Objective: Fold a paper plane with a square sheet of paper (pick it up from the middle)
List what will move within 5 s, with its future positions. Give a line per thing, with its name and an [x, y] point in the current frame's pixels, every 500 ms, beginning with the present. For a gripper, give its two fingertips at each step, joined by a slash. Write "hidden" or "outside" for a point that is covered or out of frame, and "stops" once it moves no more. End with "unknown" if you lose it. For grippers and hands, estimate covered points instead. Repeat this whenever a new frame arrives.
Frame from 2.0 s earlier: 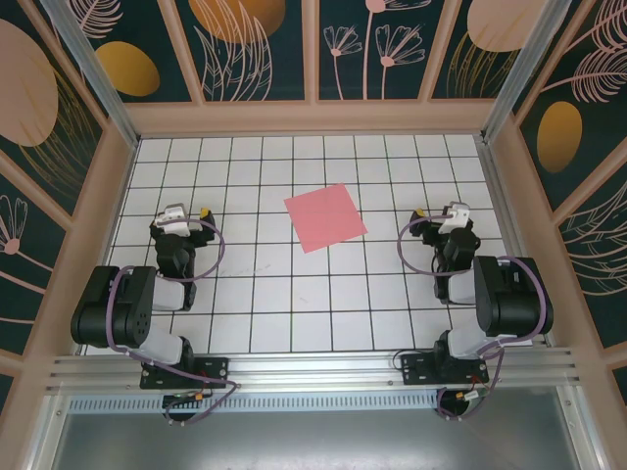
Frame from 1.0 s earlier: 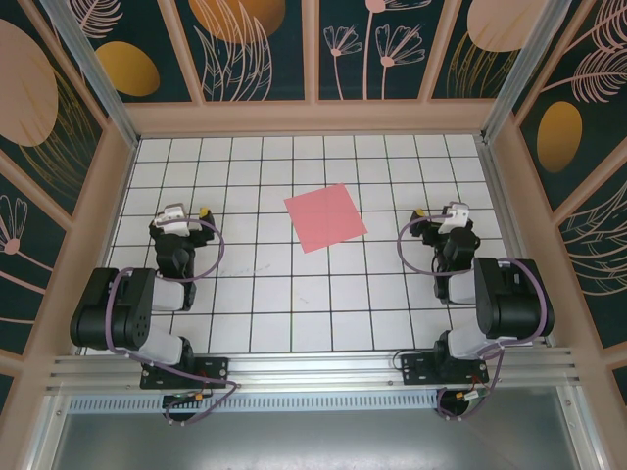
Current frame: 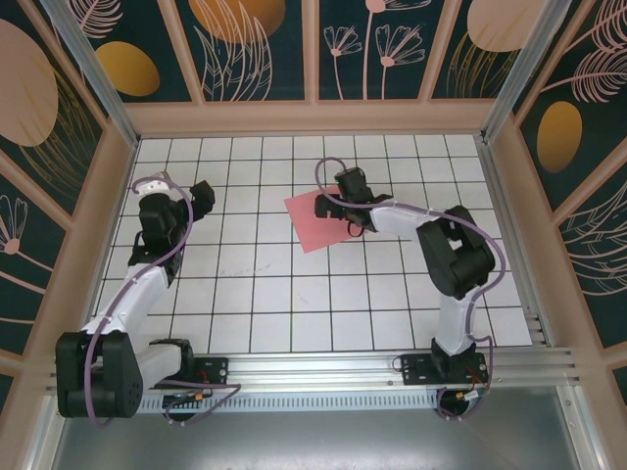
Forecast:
pink paper sheet: [325, 217] [325, 217] [354, 242] [354, 242] [354, 242] [354, 241] [345, 240] [319, 236] [328, 239] [334, 240] [336, 239]
robot's left gripper: [172, 199]/[202, 185] [180, 203]/[209, 190] [187, 206]/[214, 193] [191, 206]/[217, 192] [194, 209]/[220, 195] [196, 211]/[222, 197] [198, 211]/[223, 197] [230, 221]/[247, 209] [258, 224]/[274, 215] [288, 231]/[301, 223] [314, 232]/[322, 227]
robot's right gripper: [323, 205]/[353, 206] [314, 214]/[343, 214] [341, 247]/[372, 244] [339, 239]/[371, 242] [340, 233]/[372, 239] [346, 235]/[372, 240] [350, 234]/[365, 237] [319, 228]/[325, 230] [330, 233]/[342, 236] [339, 232]/[354, 236] [342, 232]/[357, 237]

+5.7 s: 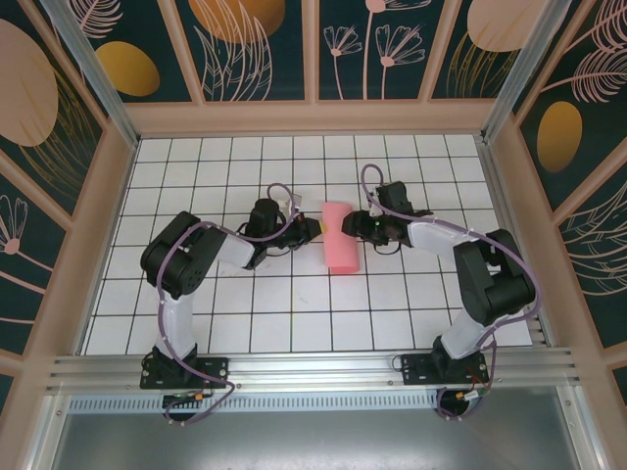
robot's left gripper: [325, 229]/[325, 229] [328, 230]/[329, 230] [331, 233]/[332, 233] [328, 234]/[330, 234] [317, 226]/[323, 223] [312, 228]/[318, 225] [317, 228]/[322, 226] [327, 226]/[331, 224] [333, 230]/[335, 229] [336, 230]/[338, 230] [337, 233]/[338, 233]
robot's right gripper: [344, 228]/[358, 233] [345, 233]/[359, 238] [345, 240]/[361, 244] [344, 240]/[362, 244] [349, 242]/[363, 244] stops

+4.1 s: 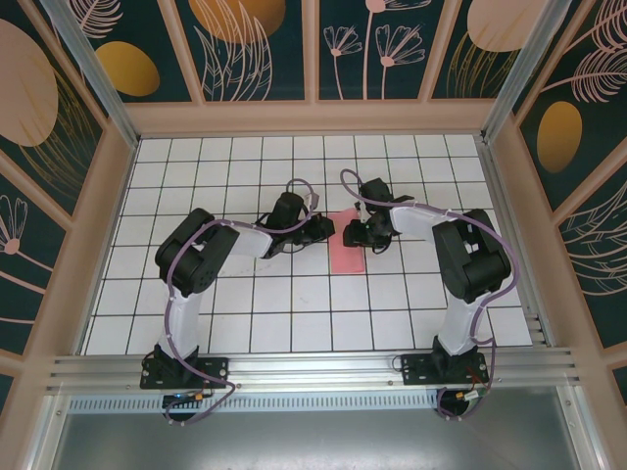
robot's right gripper: [349, 244]/[364, 245] [349, 244]/[364, 245] [349, 244]/[364, 245] [353, 235]/[367, 237] [350, 227]/[351, 228] [346, 238]/[348, 238] [363, 237]/[364, 238] [350, 228]/[351, 228] [360, 230]/[361, 230] [351, 222]/[351, 222] [360, 220]/[360, 220]

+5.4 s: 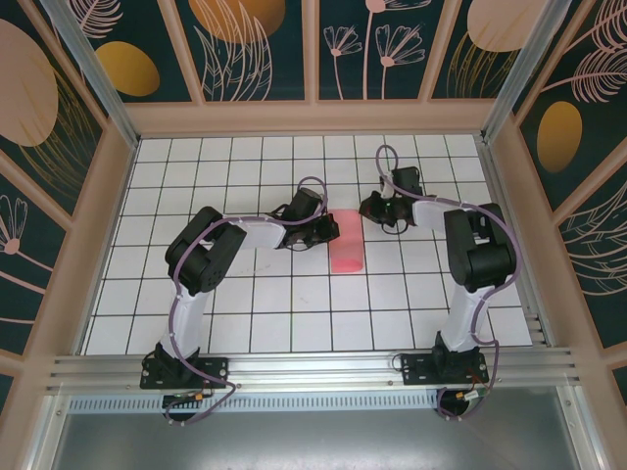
pink paper sheet: [346, 241] [346, 242] [346, 242] [346, 242] [346, 242] [346, 242] [346, 242] [344, 242] [337, 242] [329, 241] [322, 240]
robot's left gripper: [335, 234]/[336, 233] [335, 234]/[336, 233] [335, 234]/[336, 233] [335, 234]/[335, 233] [335, 234]/[335, 233] [335, 234]/[335, 233] [335, 234]/[335, 233] [335, 232]/[336, 232] [322, 217]/[329, 215] [290, 239]/[297, 237] [300, 240]/[300, 240]
robot's right gripper: [360, 211]/[360, 211] [357, 212]/[357, 212] [362, 207]/[362, 207] [355, 248]/[356, 248] [360, 260]/[360, 261] [357, 244]/[357, 244] [355, 251]/[355, 251] [364, 270]/[365, 270] [351, 255]/[352, 255] [331, 261]/[331, 262] [330, 237]/[331, 237]

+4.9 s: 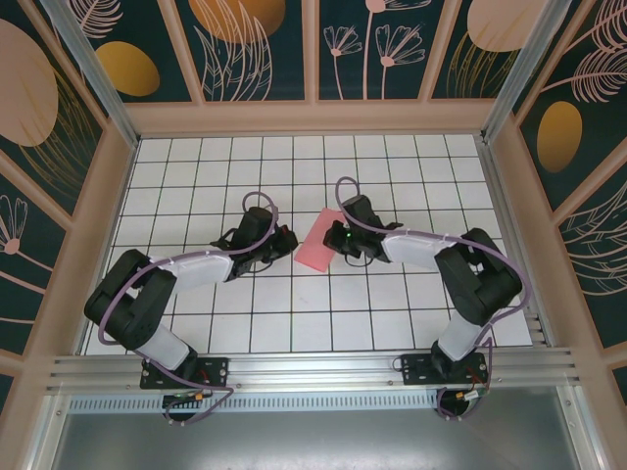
robot's left gripper: [295, 241]/[296, 241] [319, 252]/[320, 252] [328, 253]/[328, 252] [331, 255]/[331, 254] [329, 259]/[330, 259] [328, 259]/[329, 258] [327, 259]/[328, 259] [325, 259]/[326, 258] [325, 260]/[325, 259] [330, 246]/[330, 246] [333, 246]/[333, 246]
robot's right gripper: [327, 241]/[327, 241] [337, 236]/[337, 236] [334, 247]/[335, 247] [333, 247]/[334, 248] [333, 247]/[334, 247] [335, 239]/[335, 239] [341, 226]/[341, 226] [350, 208]/[351, 209] [353, 209]/[353, 209] [339, 225]/[339, 225] [339, 226]/[339, 226]

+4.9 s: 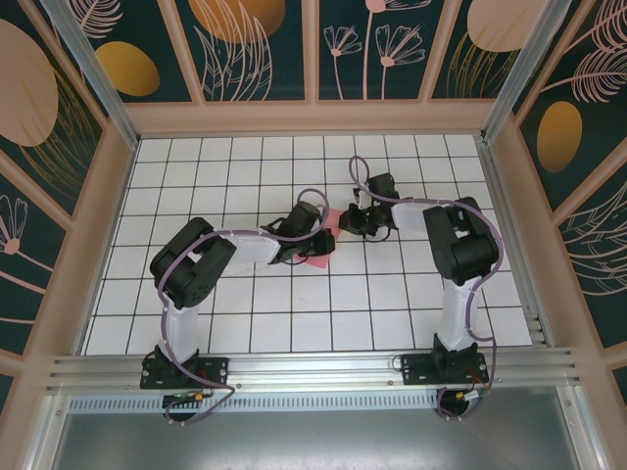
pink paper sheet: [320, 236] [320, 236] [319, 236] [319, 236] [319, 236] [319, 236] [327, 247] [328, 250] stops
robot's left gripper: [332, 244]/[333, 244] [333, 248]/[334, 248] [329, 258]/[329, 258] [326, 267]/[326, 267] [314, 260]/[316, 260] [267, 246]/[282, 241] [262, 249]/[283, 239] [277, 250]/[300, 240] [302, 267]/[317, 258] [306, 273]/[321, 263] [308, 275]/[324, 265]
robot's right gripper: [339, 226]/[339, 226] [339, 226]/[339, 226] [339, 226]/[339, 226] [339, 226]/[339, 226] [337, 224]/[337, 224] [313, 236]/[314, 236] [318, 254]/[318, 254] [331, 240]/[337, 240] [338, 262]/[343, 263] stops

